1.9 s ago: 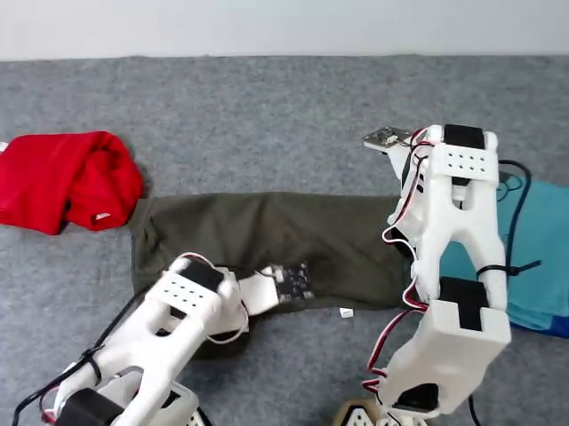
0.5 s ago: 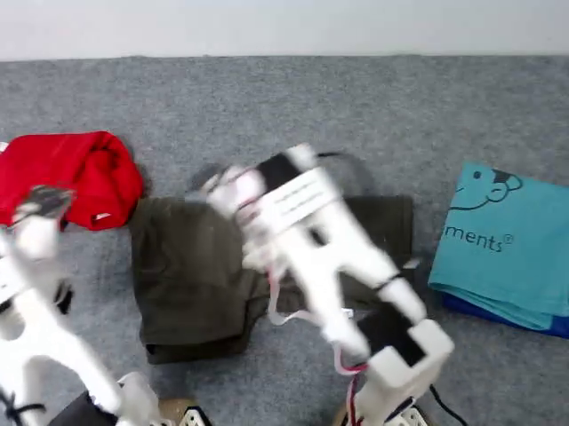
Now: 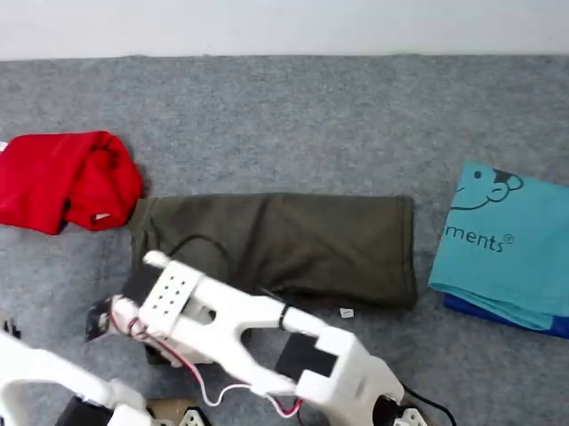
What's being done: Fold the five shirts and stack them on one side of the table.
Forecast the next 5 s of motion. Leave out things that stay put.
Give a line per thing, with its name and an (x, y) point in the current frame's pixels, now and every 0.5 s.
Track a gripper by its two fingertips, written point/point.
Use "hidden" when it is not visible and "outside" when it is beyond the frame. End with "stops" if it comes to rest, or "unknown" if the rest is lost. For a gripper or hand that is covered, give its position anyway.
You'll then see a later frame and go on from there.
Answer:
dark olive shirt: (262, 264) (262, 264) (265, 261) (271, 254) (277, 249) stops
left gripper: (12, 338)/(12, 323) (3, 345)/(1, 335) stops
right gripper: (203, 355)/(208, 328) (191, 357)/(196, 343) (192, 320)/(195, 314) (200, 274)/(203, 268) (211, 240)/(216, 235) (214, 231)/(219, 226) (210, 245)/(215, 239) (210, 229)/(216, 223) (217, 203)/(224, 197) (210, 211)/(217, 204) (190, 230)/(198, 223)

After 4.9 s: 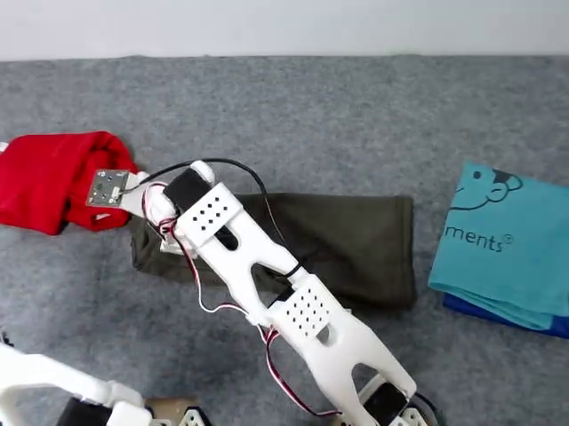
dark olive shirt: (279, 246) (280, 245) (281, 245) (281, 245) (281, 245) (281, 245) (281, 245) (277, 244) (272, 243) (254, 241) (236, 240)
right gripper: (186, 234)/(193, 227) (209, 213)/(218, 206) (241, 200)/(254, 192) (314, 219)/(333, 213) (363, 241)/(387, 237) (376, 256)/(407, 251) (385, 254)/(398, 252) (363, 234)/(371, 232) (333, 211)/(340, 208) (289, 208)/(296, 204) (246, 206)/(252, 201)

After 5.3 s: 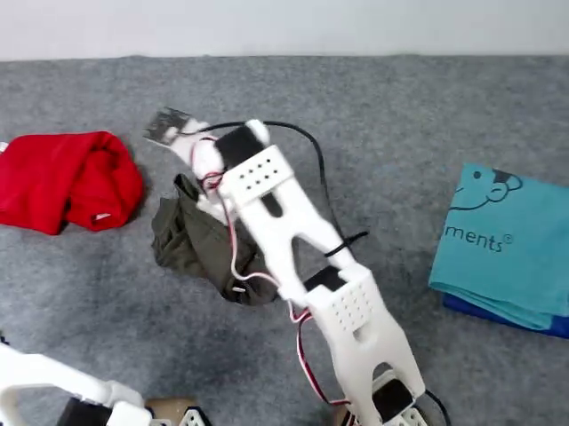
right gripper: (220, 204)/(226, 199) (221, 240)/(226, 235) (197, 243)/(202, 238) (214, 242)/(219, 236) (165, 231)/(171, 225) (206, 254)/(212, 248) (155, 251)/(160, 245) (214, 249)/(222, 241) (271, 267)/(279, 259) (252, 244)/(259, 237) (194, 226)/(201, 218)

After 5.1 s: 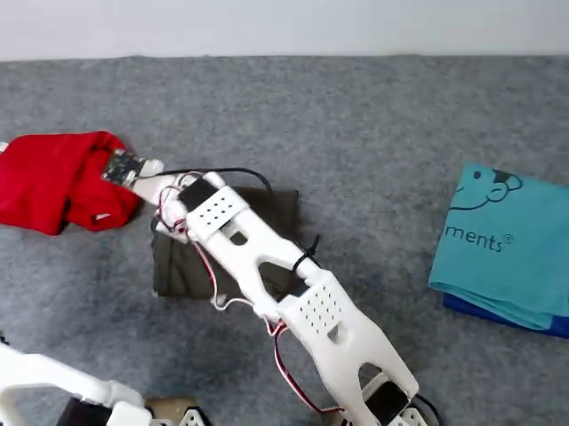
dark olive shirt: (225, 243) (225, 243) (225, 243) (225, 243) (224, 244) (223, 246) (223, 246) (224, 246) (232, 245) (293, 233) (306, 220)
right gripper: (182, 222)/(189, 215) (184, 207)/(191, 200) (172, 243)/(179, 236) (166, 266)/(174, 258) (181, 258)/(188, 250) (189, 255)/(197, 247) (217, 222)/(227, 215) (255, 222)/(265, 215) (277, 227)/(284, 222) (349, 204)/(354, 197) (344, 193)/(350, 187)

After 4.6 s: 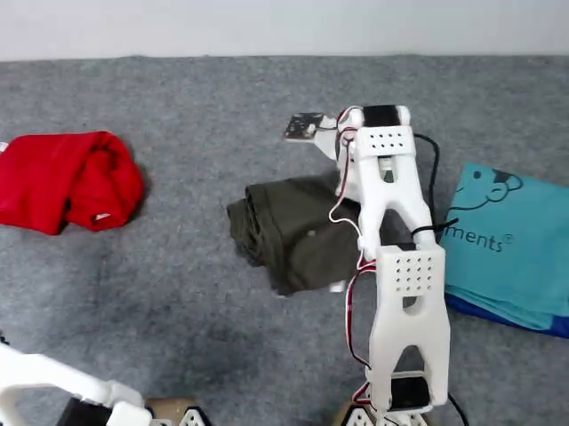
dark olive shirt: (307, 230) (305, 218) (304, 206) (303, 199) (303, 199) (302, 200) (299, 203) stops
right gripper: (365, 199)/(369, 192) (339, 192)/(345, 186) (313, 185)/(321, 179) (285, 206)/(294, 200) (273, 231)/(282, 225) (281, 210)/(291, 204) (280, 201)/(291, 194) (290, 190)/(304, 185) (287, 185)/(317, 195) (297, 197)/(327, 212) (305, 202)/(322, 211)

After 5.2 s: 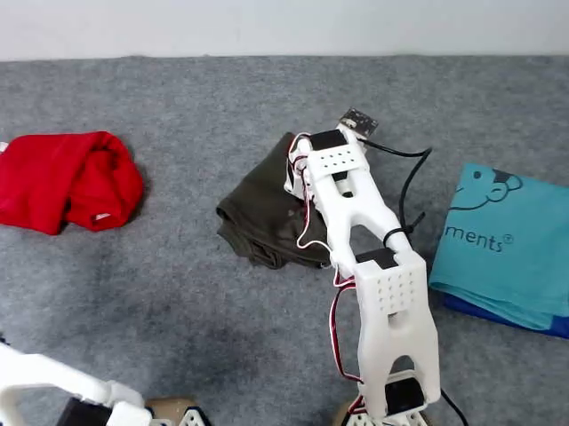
dark olive shirt: (297, 202) (300, 211) (365, 201) (447, 192) (486, 214) (508, 238) (510, 241) stops
left gripper: (4, 345)/(1, 335) (4, 345)/(1, 335) (4, 345)/(1, 335) (8, 342)/(5, 331) (12, 337)/(8, 326) (16, 334)/(12, 321) stops
right gripper: (308, 202)/(316, 207) (313, 193)/(321, 196) (366, 161)/(374, 161) (461, 163)/(469, 164) (514, 191)/(523, 193) (545, 218)/(555, 221) (535, 219)/(550, 225) (556, 234)/(567, 241) (560, 222)/(567, 230) (559, 212)/(567, 221) (549, 207)/(563, 216)

